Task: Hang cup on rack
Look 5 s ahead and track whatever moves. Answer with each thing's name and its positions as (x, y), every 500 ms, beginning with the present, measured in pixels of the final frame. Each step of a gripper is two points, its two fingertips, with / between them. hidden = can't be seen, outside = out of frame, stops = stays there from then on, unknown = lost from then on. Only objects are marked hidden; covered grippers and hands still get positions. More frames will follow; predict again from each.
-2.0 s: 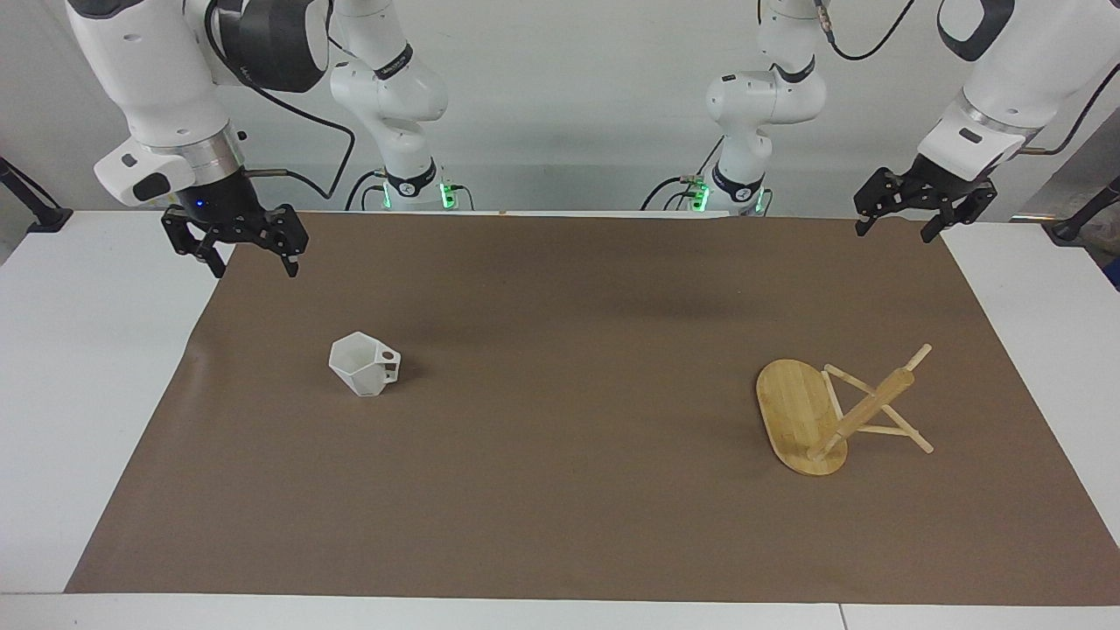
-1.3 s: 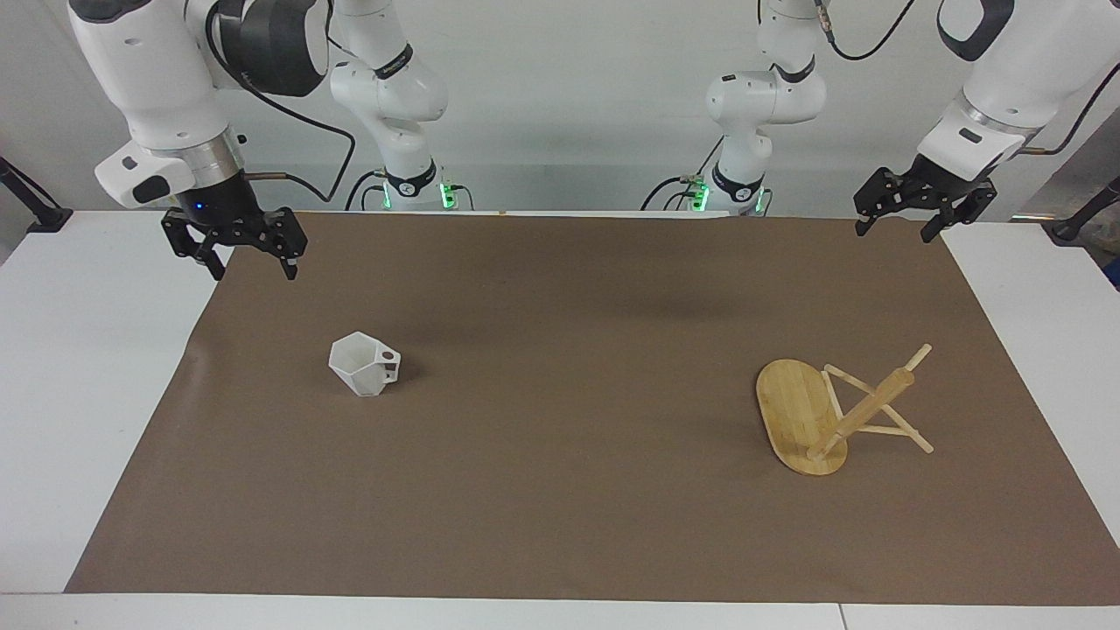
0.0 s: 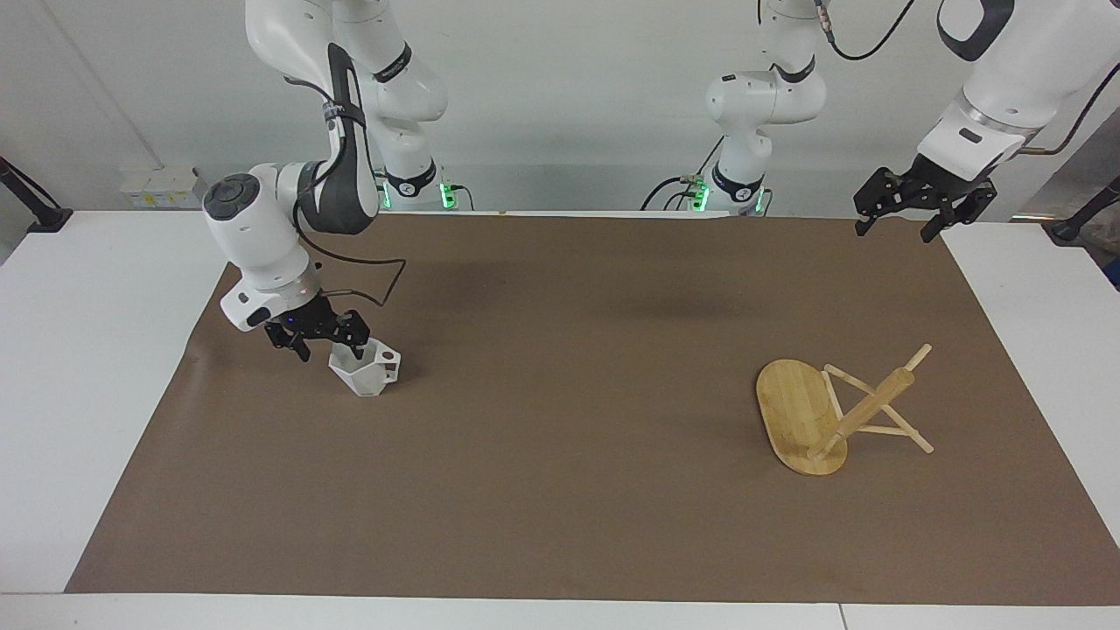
white faceted cup: (364, 364) (364, 364) (368, 358) (409, 307) (557, 220) (680, 209) (701, 200) (714, 203) (709, 208) stops
robot's left gripper: (863, 230)/(925, 235) (863, 230)/(925, 235) (863, 230)/(925, 235) (856, 230)/(918, 236) (850, 234)/(908, 235) (806, 243)/(839, 225) (796, 248)/(794, 212) (771, 251)/(755, 204) (766, 260)/(745, 208) (752, 254)/(731, 202) (747, 250)/(727, 197)
robot's right gripper: (309, 358)/(359, 357) (318, 361)/(355, 359) (335, 361)/(336, 361) (366, 311)/(367, 310) (539, 237)/(540, 235) (648, 224)/(649, 223) (660, 216)/(661, 215) (675, 216)/(676, 215) stops

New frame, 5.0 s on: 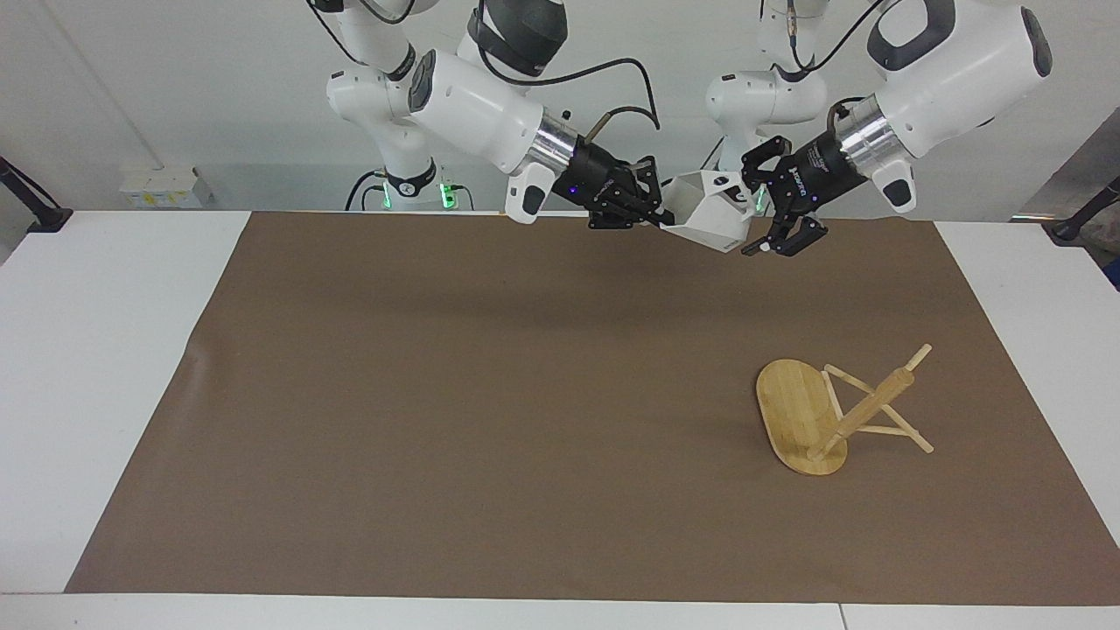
white faceted cup: (707, 210) (707, 210) (707, 210) (707, 210) (707, 210) (705, 210) (705, 220) (723, 266) (743, 311) (755, 345) (772, 364)
robot's left gripper: (747, 250)/(727, 197) (735, 245)/(722, 207) (735, 245)/(722, 207) (735, 244)/(721, 206) (735, 244)/(721, 206) (733, 242)/(719, 204) (739, 251)/(722, 214) (761, 286)/(734, 252) (778, 317)/(747, 288) (784, 343)/(751, 318) (795, 356)/(761, 333)
robot's right gripper: (670, 223)/(671, 222) (669, 224)/(671, 222) (669, 224)/(671, 222) (669, 224)/(671, 222) (669, 224)/(671, 223) (666, 227)/(674, 220) (645, 240)/(688, 205) (589, 282)/(640, 248) (389, 340)/(445, 326) (252, 328)/(316, 334) (222, 268)/(290, 275)

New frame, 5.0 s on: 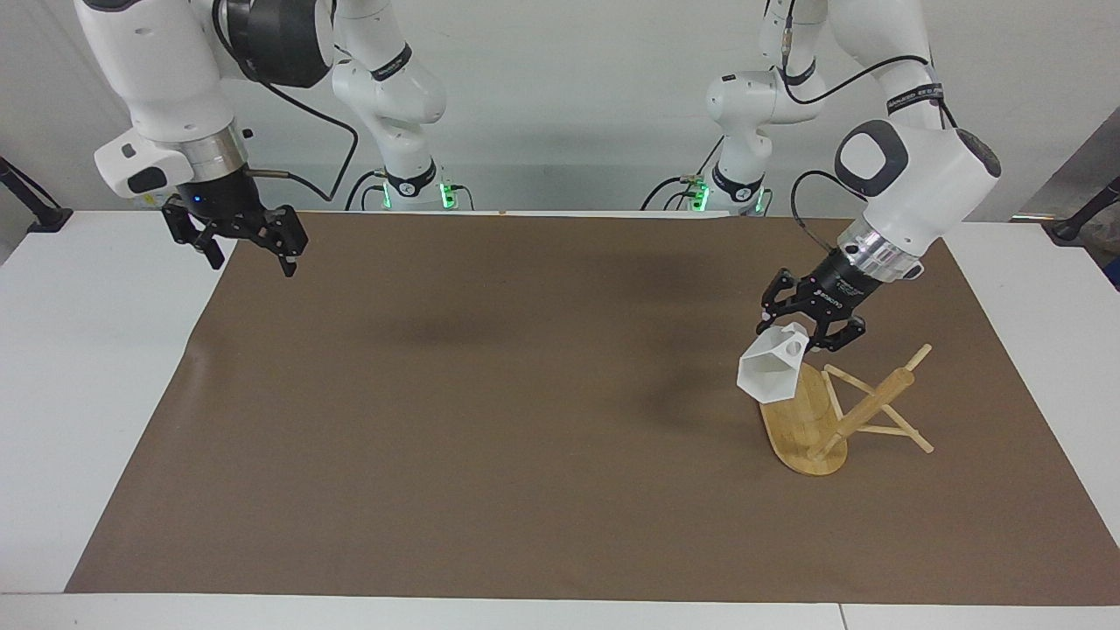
white faceted cup: (772, 364) (784, 368) (790, 369) (799, 376) (805, 381) (818, 385) (831, 387) (834, 406) stops
robot's left gripper: (795, 355)/(761, 333) (802, 356)/(768, 336) (803, 355)/(769, 337) (810, 361)/(775, 345) (810, 364)/(776, 350) (819, 366)/(786, 354) (830, 367)/(799, 357) (836, 365)/(802, 355) (847, 344)/(801, 330) (846, 319)/(793, 293) (803, 307)/(776, 264)
robot's right gripper: (223, 268)/(290, 275) (219, 249)/(285, 256) (202, 259)/(267, 263) (211, 252)/(277, 255) stops

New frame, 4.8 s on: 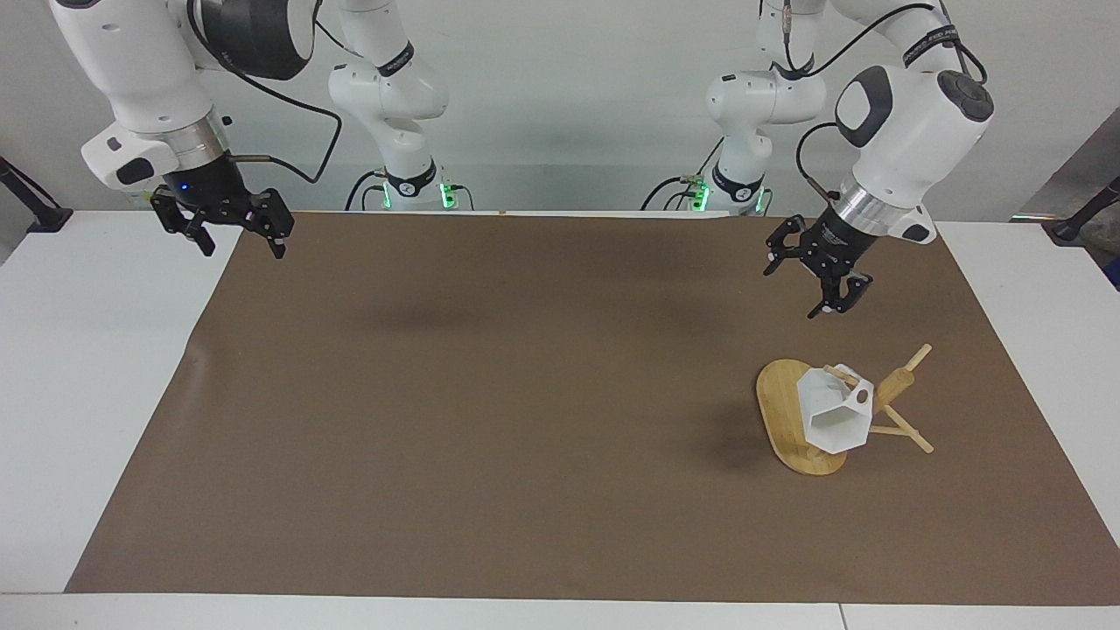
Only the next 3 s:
robot's left gripper: (812, 314)/(771, 275) (804, 297)/(799, 256) (822, 281)/(851, 254) (830, 265)/(879, 257) (857, 227)/(919, 230) (861, 206)/(927, 211) (848, 204)/(913, 210)

